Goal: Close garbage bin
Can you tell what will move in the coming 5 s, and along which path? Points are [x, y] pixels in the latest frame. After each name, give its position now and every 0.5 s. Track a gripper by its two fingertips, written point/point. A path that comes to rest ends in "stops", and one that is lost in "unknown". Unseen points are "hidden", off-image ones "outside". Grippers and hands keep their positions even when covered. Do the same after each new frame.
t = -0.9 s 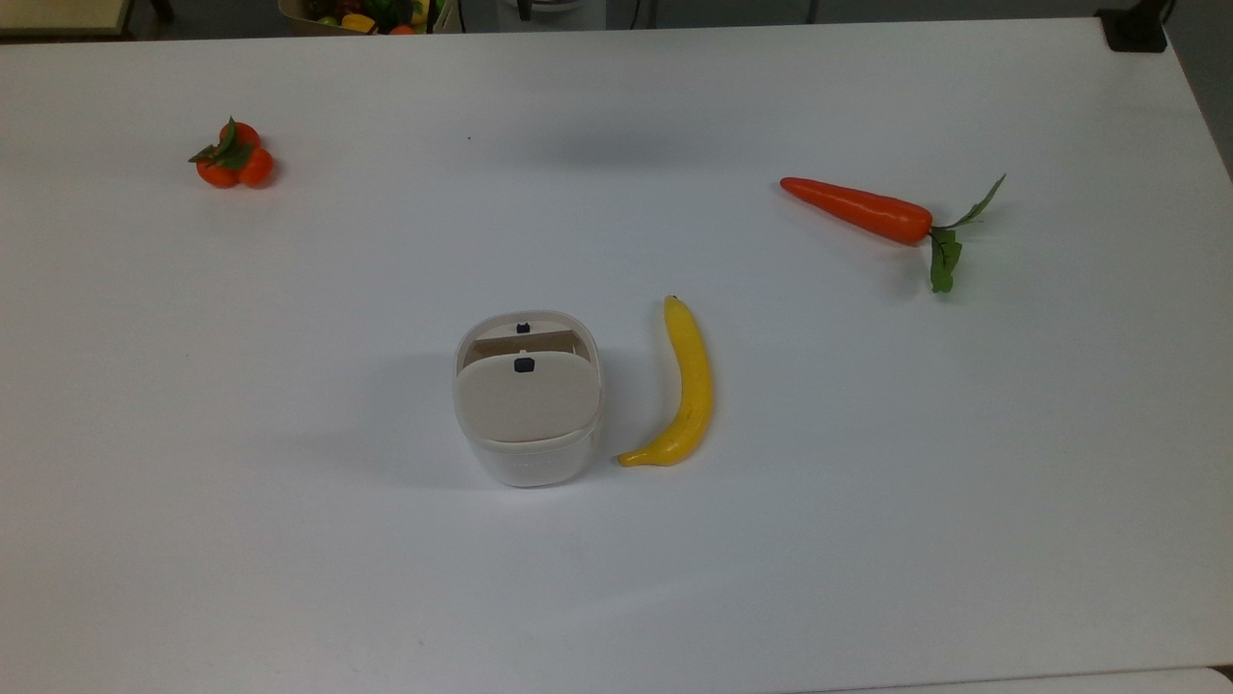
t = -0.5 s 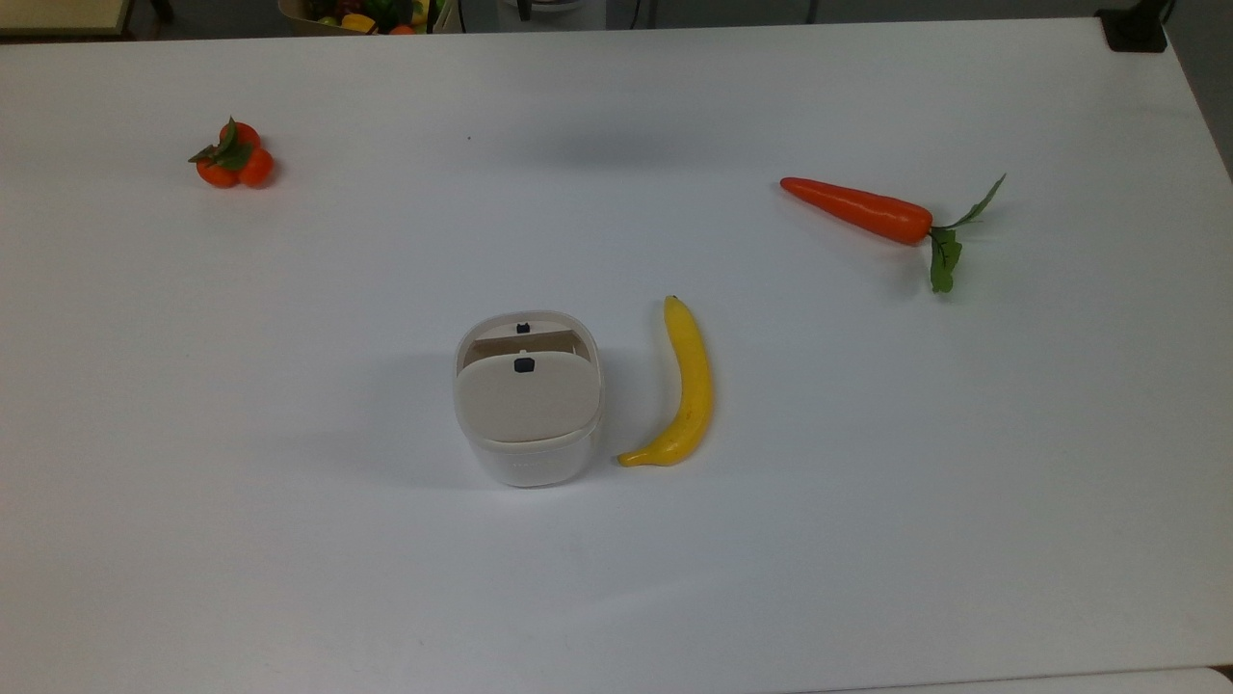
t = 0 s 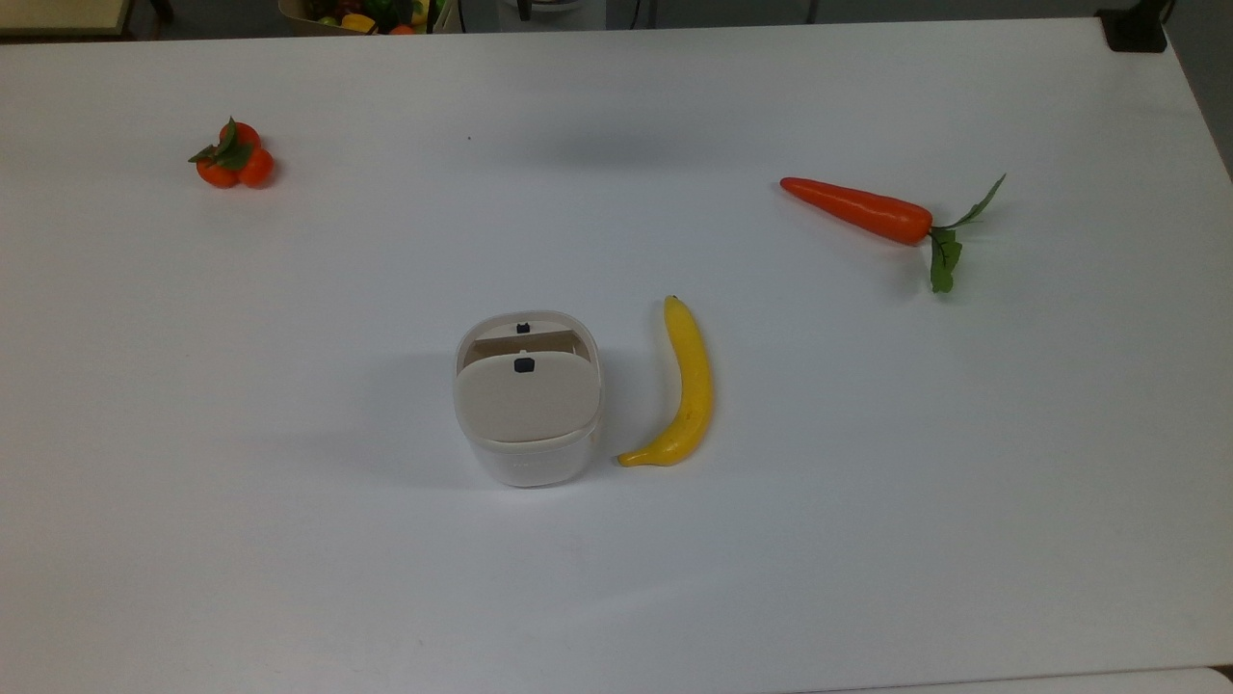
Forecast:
gripper: [412, 21]/[520, 16] [415, 24]/[518, 20] [434, 38]/[500, 34] [464, 41]/[472, 41] [472, 44]/[473, 44] [475, 88]/[477, 88] [441, 172]/[442, 172] [435, 254]/[436, 254] [452, 341]/[453, 341] [476, 375]/[477, 375] [487, 377]/[488, 377]

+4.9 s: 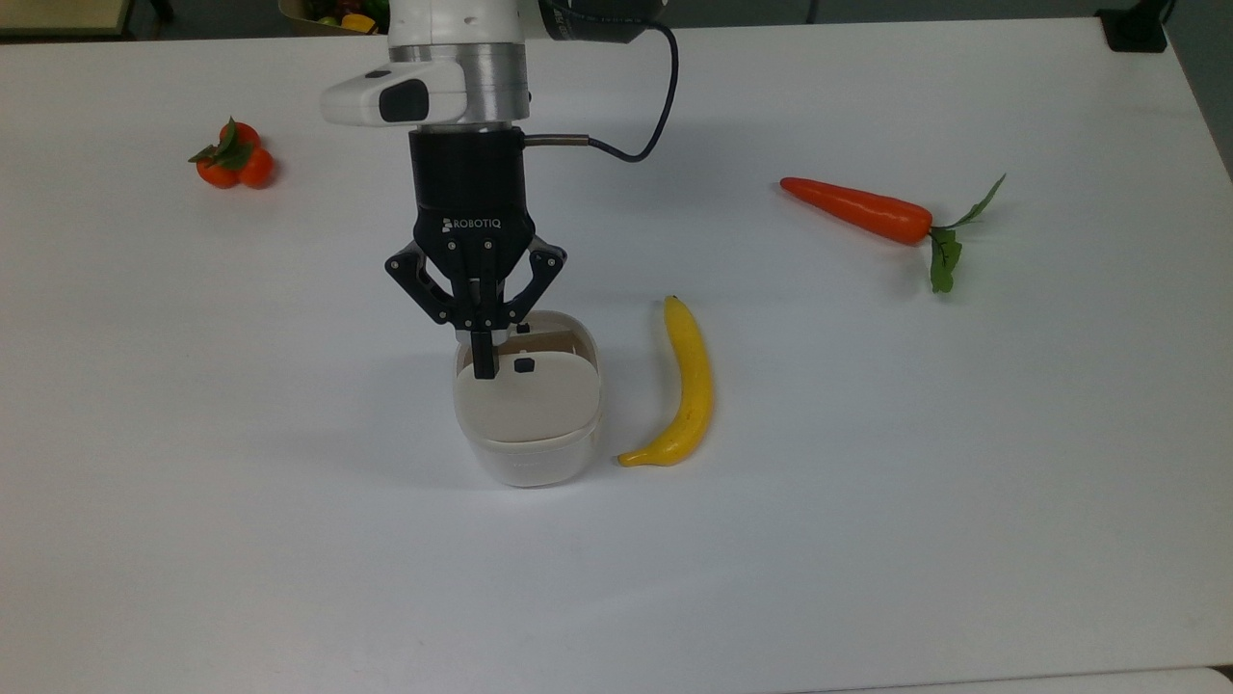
gripper: [487, 377]/[488, 377] [496, 374]/[497, 374] [507, 344]/[508, 344] [509, 342]/[510, 342] [512, 341]/[513, 341] [512, 341]/[513, 341] [512, 337]/[513, 337] [492, 234]/[517, 233] [433, 81]/[534, 86] [467, 22]/[571, 26] [457, 25]/[562, 25]

